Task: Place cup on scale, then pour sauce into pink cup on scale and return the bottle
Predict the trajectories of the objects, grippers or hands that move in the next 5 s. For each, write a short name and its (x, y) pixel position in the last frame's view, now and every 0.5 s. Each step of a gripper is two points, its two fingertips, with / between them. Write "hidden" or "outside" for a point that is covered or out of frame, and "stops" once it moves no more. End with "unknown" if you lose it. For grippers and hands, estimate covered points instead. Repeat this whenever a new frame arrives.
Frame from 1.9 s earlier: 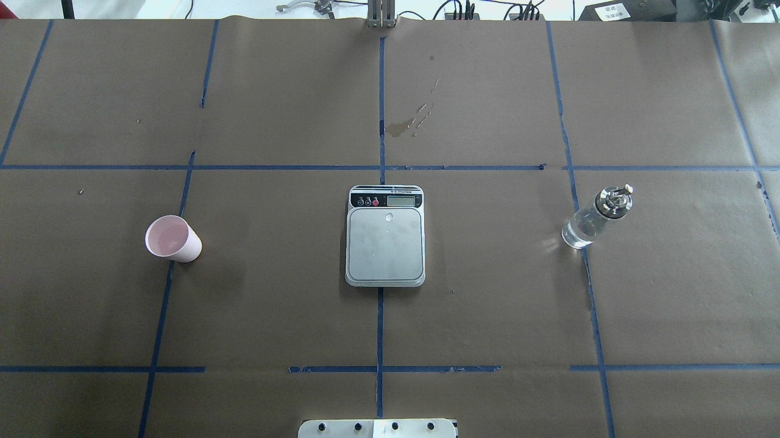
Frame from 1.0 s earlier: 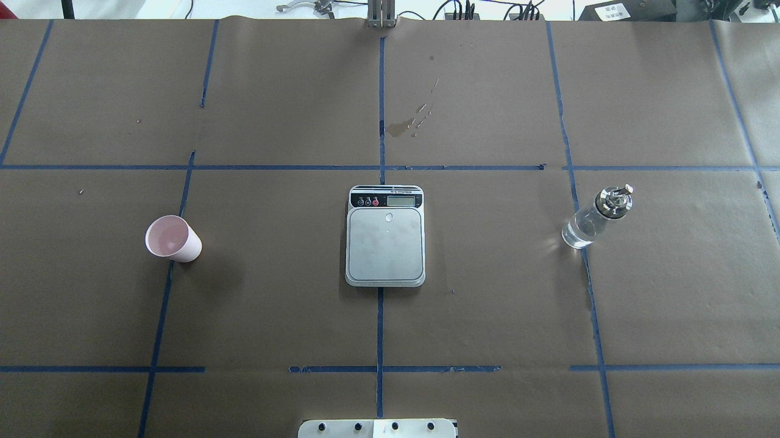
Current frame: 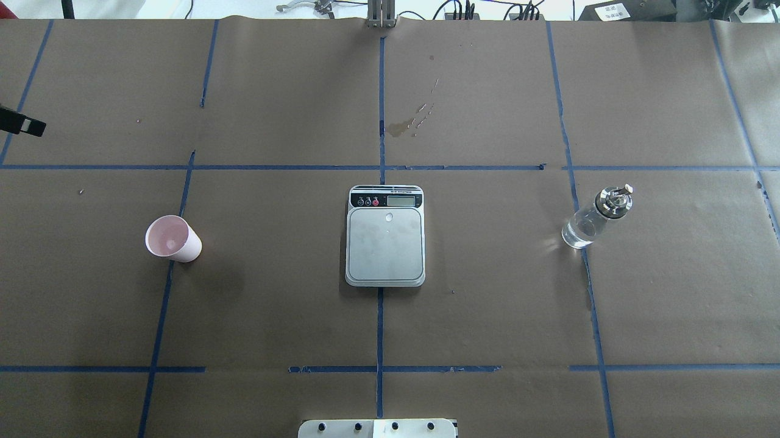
pink cup: (173, 238) (173, 238) (173, 238) (173, 238) (173, 238) (173, 239) (174, 241) (227, 216) (280, 190) (366, 210) (387, 227)
robot's left gripper: outside/(41, 129) (46, 155)/(92, 161) (93, 203)/(141, 200) (116, 228)/(164, 222) (121, 238)/(169, 233) (134, 247)/(179, 243) (155, 246)/(161, 245) (159, 227)/(161, 226) (243, 193)/(245, 192) (345, 221)/(347, 220) (371, 241)/(373, 239)

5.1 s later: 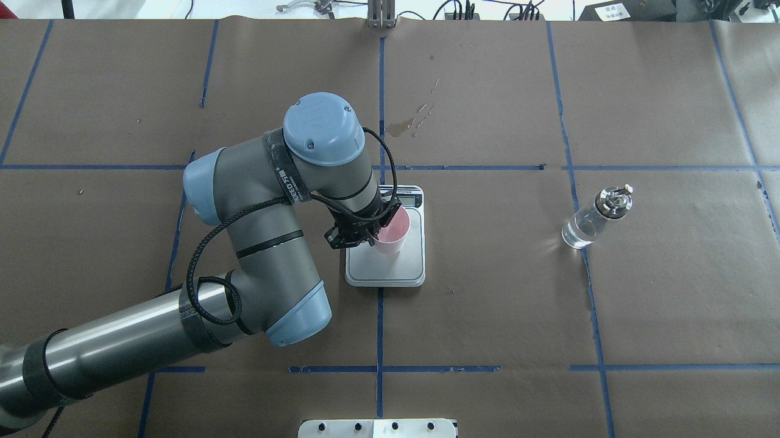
robot's left gripper: (371, 241)/(373, 240) (366, 245)/(372, 241) (349, 243)/(393, 220) (320, 206)/(373, 183) (247, 143)/(304, 124) (136, 95)/(198, 86) (14, 68)/(79, 74) outside/(33, 93) outside/(27, 97) stops
robot's right gripper: outside outside outside outside outside (703, 181)/(765, 189) (645, 210)/(704, 216) (609, 226)/(665, 230) (591, 228)/(641, 229) (570, 228)/(619, 228) (572, 224)/(621, 223)

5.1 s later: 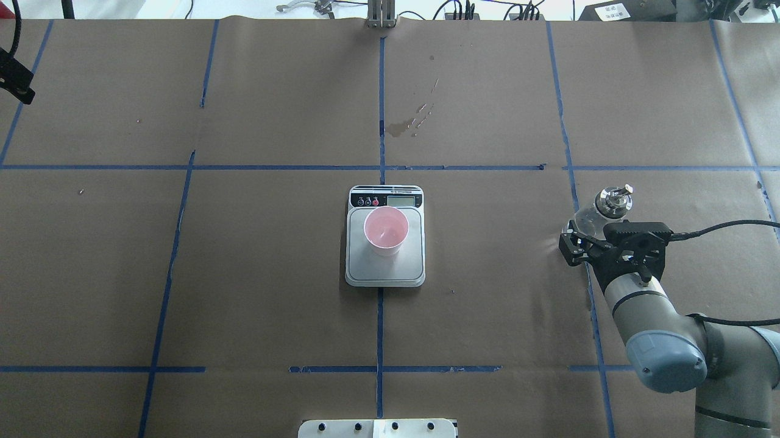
clear glass bottle with metal spout: (596, 219) (594, 217) (584, 205) (560, 184) (536, 173) (525, 169) (515, 167) (502, 169) (486, 178) (483, 176) (482, 172)
robot's left gripper: outside/(28, 98) outside/(26, 98) outside/(27, 96) outside/(17, 103) outside outside outside outside stops
robot's right gripper: (572, 223)/(621, 222) (572, 214)/(621, 214) (565, 201)/(600, 199) (533, 183)/(569, 174) (514, 176)/(549, 159) (513, 173)/(541, 147) (500, 166)/(524, 139) (492, 179)/(509, 153) (477, 184)/(489, 160) (477, 180)/(482, 156) (479, 175)/(476, 154)

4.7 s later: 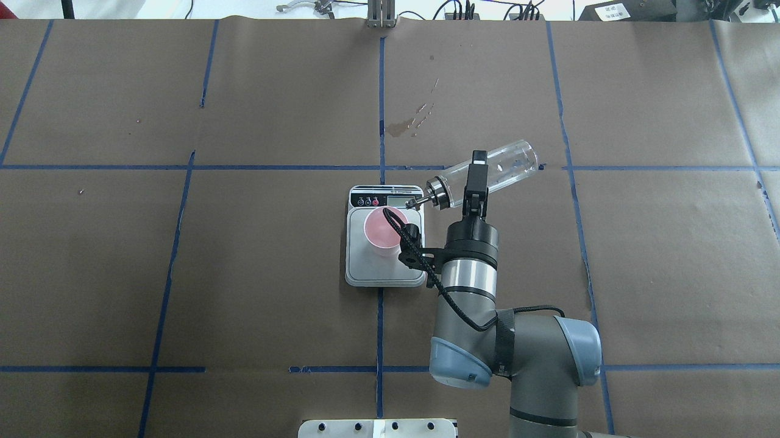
clear glass bottle with metal spout: (483, 174) (481, 172) (479, 169) (478, 167) (476, 175) (474, 183) (473, 189) (478, 192) (509, 194) (537, 198) (564, 202)
robot's right gripper: (478, 177)/(480, 154) (479, 174)/(475, 154) (482, 172)/(471, 152) (478, 170)/(466, 150) (474, 178)/(467, 157) (471, 185)/(472, 164) (465, 190)/(479, 168) (463, 191)/(488, 171) (490, 189)/(526, 173) (521, 192)/(559, 185) (541, 197)/(577, 195)

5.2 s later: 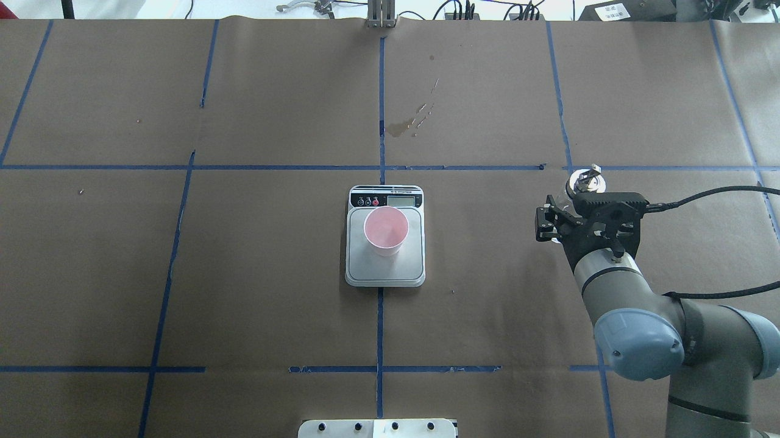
clear glass bottle with metal spout: (575, 203) (580, 211) (587, 215) (595, 215) (597, 215) (597, 216) (595, 218) stops
robot's right gripper: (551, 200)/(588, 199) (561, 205)/(596, 207) (559, 207)/(593, 208) (576, 208)/(610, 209) (578, 209)/(611, 209) (576, 209)/(610, 210) (574, 211)/(613, 211) (571, 222)/(619, 222) (586, 257)/(639, 258) (598, 284)/(658, 282) (634, 264)/(702, 253)

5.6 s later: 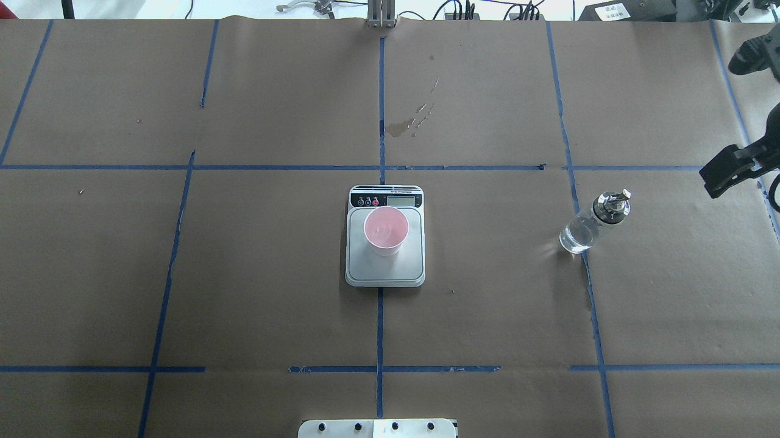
robot's right gripper: (714, 191)/outside outside outside outside outside outside stops

